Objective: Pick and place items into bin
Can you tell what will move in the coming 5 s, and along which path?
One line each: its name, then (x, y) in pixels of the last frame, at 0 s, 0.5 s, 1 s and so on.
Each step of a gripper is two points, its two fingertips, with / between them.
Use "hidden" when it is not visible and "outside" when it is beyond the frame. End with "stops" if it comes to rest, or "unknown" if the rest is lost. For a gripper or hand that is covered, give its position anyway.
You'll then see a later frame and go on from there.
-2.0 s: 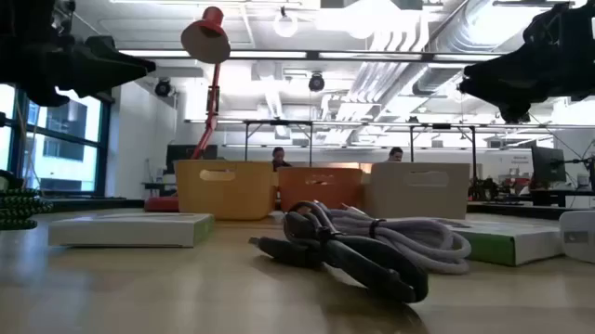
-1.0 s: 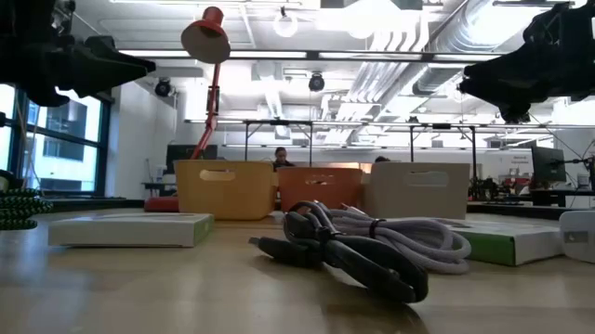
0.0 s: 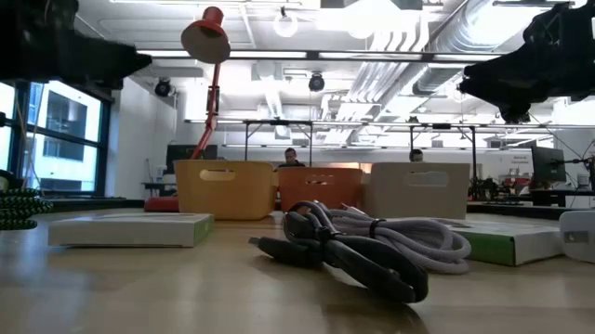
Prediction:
robot's left gripper: (150, 58)/(135, 49) (149, 62)/(133, 39) (153, 71)/(143, 48) (113, 11)/outside outside (133, 3)/outside (139, 44)/(104, 25) (144, 56)/(113, 43) (148, 61)/(119, 50) (152, 64)/(126, 55) (154, 65)/(129, 57)
robot's right gripper: (465, 75)/(459, 87) (465, 68)/(459, 84) (469, 28)/(461, 56) outside/(458, 8) outside (464, 31)/(462, 53) (584, 13)/(571, 56) outside outside outside outside

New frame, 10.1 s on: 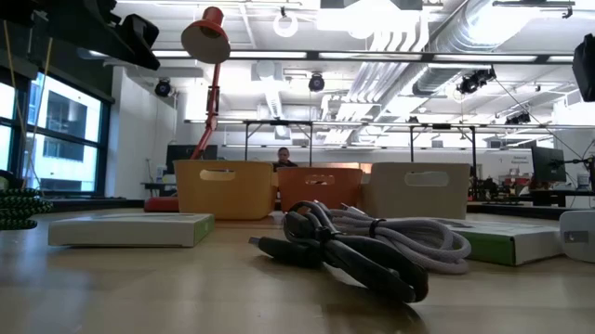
red charger block: hidden hidden hidden hidden hidden (477, 81) (459, 87) (430, 97) (408, 110) (394, 131) hidden
robot's left gripper: (157, 66)/(134, 58) (157, 66)/(134, 58) (157, 66)/(134, 58) (157, 66)/(134, 58) (158, 67)/(136, 59) (158, 67)/(136, 59) (159, 67)/(137, 60) (165, 64)/(145, 58) (168, 65)/(151, 60) stops
robot's right gripper: outside outside outside outside outside (516, 88)/(520, 109) (430, 76)/(439, 88) (418, 102)/(428, 103) (404, 111)/(413, 109) (391, 161)/(398, 156) (394, 182)/(402, 176)

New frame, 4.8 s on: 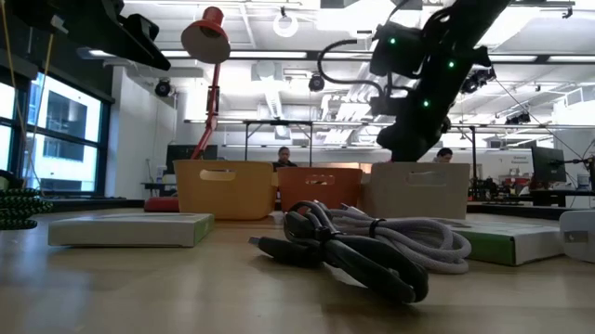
robot's left gripper: (169, 67)/(152, 62) (169, 67)/(152, 62) (169, 67)/(154, 63) (169, 68)/(154, 63) (169, 68)/(154, 63) (169, 68)/(154, 63) (169, 68)/(154, 64) (169, 69)/(153, 64) (169, 69)/(153, 64) (169, 69)/(153, 64) (154, 64)/(130, 52)
robot's right gripper: (394, 179)/(401, 173) (395, 183)/(401, 178) (400, 137)/(405, 139) (459, 71)/(454, 87) (531, 10)/(513, 43) outside/(559, 113) outside/(578, 189) outside/(590, 211) outside outside outside

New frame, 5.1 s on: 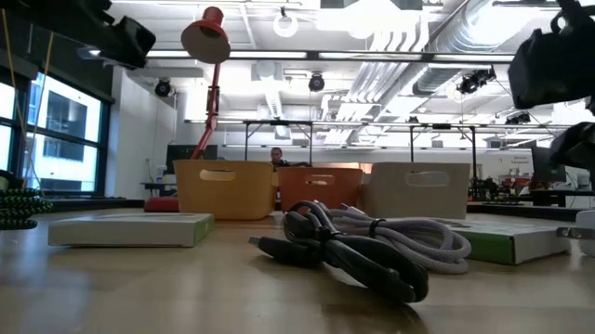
white wall charger: (589, 233) (590, 228) (574, 223) (509, 199) (473, 148) (452, 128) (435, 142) (418, 155) (410, 167) (416, 175) hidden
robot's left gripper: (138, 63)/(108, 47) (118, 67)/(81, 48) (130, 74)/(100, 59) (130, 74)/(99, 60) (134, 76)/(104, 63) (138, 77)/(110, 66) (145, 74)/(119, 63) (148, 73)/(124, 63) stops
robot's right gripper: outside outside (590, 243)/(592, 233) (505, 211)/(516, 206) (467, 158)/(480, 160) (446, 137)/(458, 140) (416, 139)/(428, 140) (405, 146)/(416, 148) (397, 180)/(408, 179) stops

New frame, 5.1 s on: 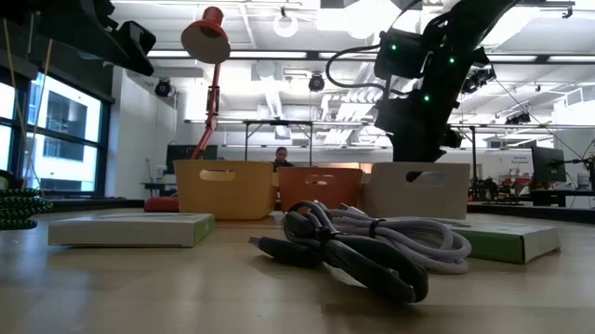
green braided cable: (17, 209) (17, 209) (17, 209) (17, 209) (17, 209) (16, 209) (21, 208) (31, 181) (53, 153) (101, 174) (149, 195)
pale cable bundle: hidden hidden hidden hidden hidden hidden hidden hidden (40, 168) (114, 146) (187, 125)
robot's left gripper: (151, 72)/(127, 62) (133, 62)/(100, 45) (57, 75)/outside (29, 171)/outside (25, 205)/outside (16, 230)/outside outside outside (65, 139)/(65, 139) (159, 89)/(159, 89) (207, 93)/(207, 93)
robot's right gripper: (397, 182)/(409, 182) (392, 131)/(399, 138) (446, 85)/(441, 104) (590, 80)/(567, 103) outside outside outside/(593, 95) outside/(593, 95) outside/(587, 98) (582, 85)/(569, 101) (579, 84)/(566, 101)

